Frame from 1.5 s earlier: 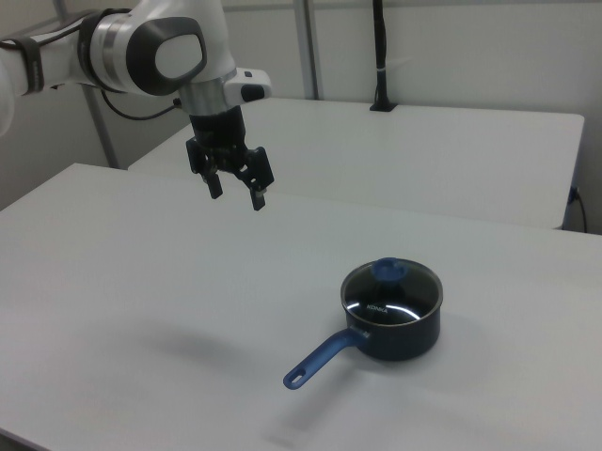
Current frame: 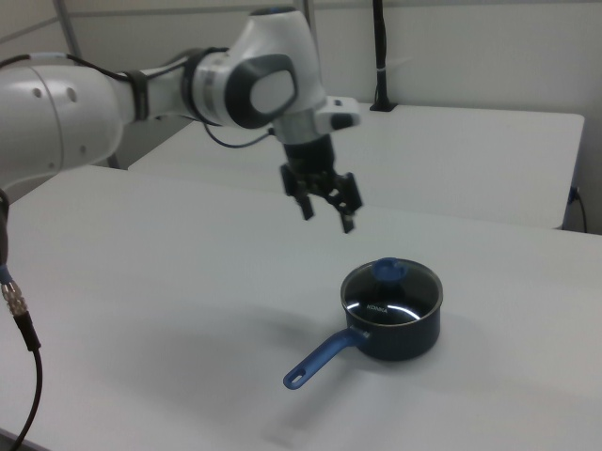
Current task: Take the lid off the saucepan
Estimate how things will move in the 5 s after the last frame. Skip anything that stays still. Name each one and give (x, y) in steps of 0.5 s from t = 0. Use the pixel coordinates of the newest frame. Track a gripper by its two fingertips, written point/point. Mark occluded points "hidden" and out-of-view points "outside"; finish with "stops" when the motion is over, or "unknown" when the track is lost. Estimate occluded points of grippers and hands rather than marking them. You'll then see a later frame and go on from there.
glass lid with blue knob: (391, 291) (391, 291) (392, 291) (392, 291) (392, 291) (391, 291) (391, 291) (363, 279) (303, 253) (274, 254) (256, 267)
gripper: (348, 230)/(311, 219) (402, 267)/(365, 250) (417, 277)/(381, 257) (424, 279)/(388, 260) (415, 275)/(377, 256) (409, 281)/(371, 262) (405, 283)/(378, 270) (402, 275)/(375, 263) (331, 238)/(304, 230) (254, 247)/(229, 240) (234, 259)/(212, 252)

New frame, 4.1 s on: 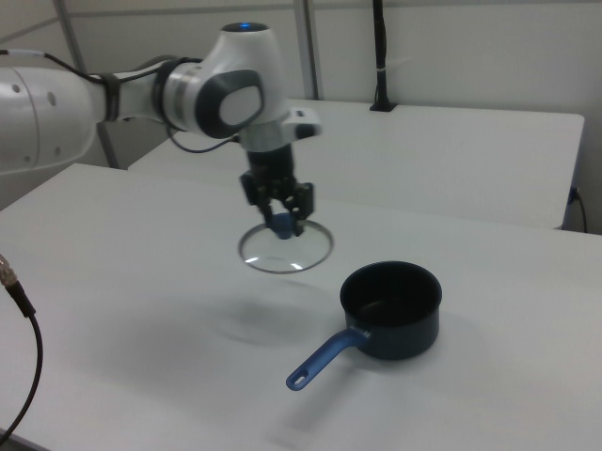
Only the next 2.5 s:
glass lid with blue knob: (286, 245) (269, 258) (251, 271) (234, 283) stops
gripper: (300, 234)/(273, 227) (242, 249)/(218, 242) (235, 262)/(213, 255) (241, 274)/(221, 267) (244, 269)/(215, 259) (260, 236)/(228, 224)

